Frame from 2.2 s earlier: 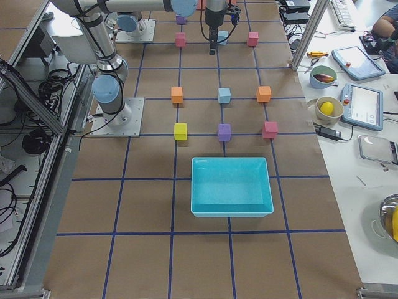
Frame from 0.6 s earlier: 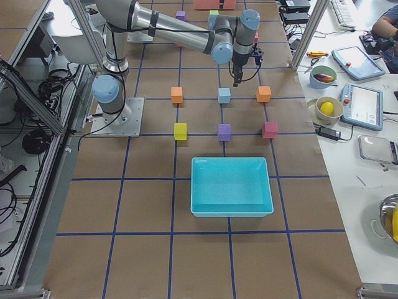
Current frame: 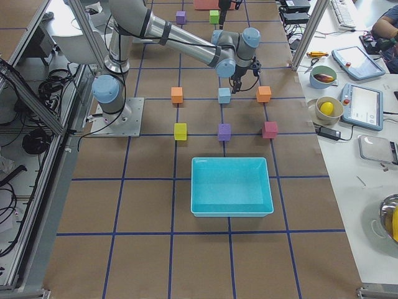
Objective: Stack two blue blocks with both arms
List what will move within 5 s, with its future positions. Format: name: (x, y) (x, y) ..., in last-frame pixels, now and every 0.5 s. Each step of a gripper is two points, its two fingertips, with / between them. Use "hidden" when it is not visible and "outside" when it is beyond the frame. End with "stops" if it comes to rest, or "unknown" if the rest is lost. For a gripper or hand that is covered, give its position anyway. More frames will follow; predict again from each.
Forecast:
light blue block: (225, 95) (225, 95) (225, 95) (237, 84) (250, 73) (257, 65) (254, 64) stops
light blue block: hidden hidden (223, 37) (225, 34) (226, 31) (228, 27) (230, 23) (235, 20) (237, 15) (239, 11) (242, 8)
robot's left gripper: (223, 20)/(221, 27) (223, 28)/(221, 36) (224, 32)/(223, 40) (223, 36)/(222, 41) (226, 34)/(225, 38) (228, 28)/(228, 32) (230, 23)/(230, 27) (234, 19)/(234, 23) (239, 17)/(240, 21) (244, 18)/(245, 22) (252, 27)/(254, 31)
robot's right gripper: (233, 80)/(235, 93) (228, 85)/(229, 98) (227, 90)/(228, 102) (233, 89)/(234, 96) (252, 69)/(253, 77) (261, 61)/(262, 68) (258, 61)/(258, 68) (255, 62)/(256, 69) (256, 59)/(256, 70) (256, 52)/(256, 63) (253, 54)/(254, 67)

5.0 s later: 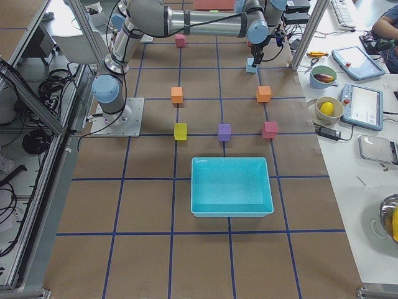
light blue block: (241, 7) (248, 29) (254, 51) (254, 53) (254, 55) stops
robot's left gripper: (252, 26)/(254, 30) (254, 39)/(256, 43) (254, 48)/(256, 52) (254, 51)/(255, 56) (254, 53)/(256, 58) (255, 54)/(256, 58) (254, 54)/(257, 60) (254, 48)/(258, 56) (248, 20)/(249, 29) outside/(228, 2) outside
robot's right gripper: (253, 54)/(254, 66) (237, 55)/(237, 68) (220, 49)/(219, 62) (218, 46)/(217, 59) (212, 49)/(212, 61) (209, 51)/(209, 62) (208, 48)/(208, 60) (208, 46)/(208, 58) stops

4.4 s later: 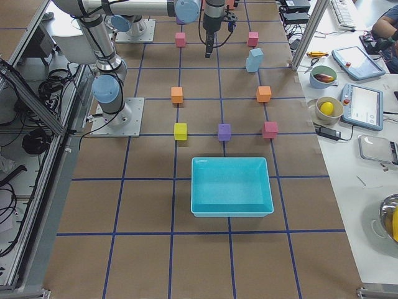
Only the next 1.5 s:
robot's left gripper: outside/(231, 5) outside outside/(205, 2) outside

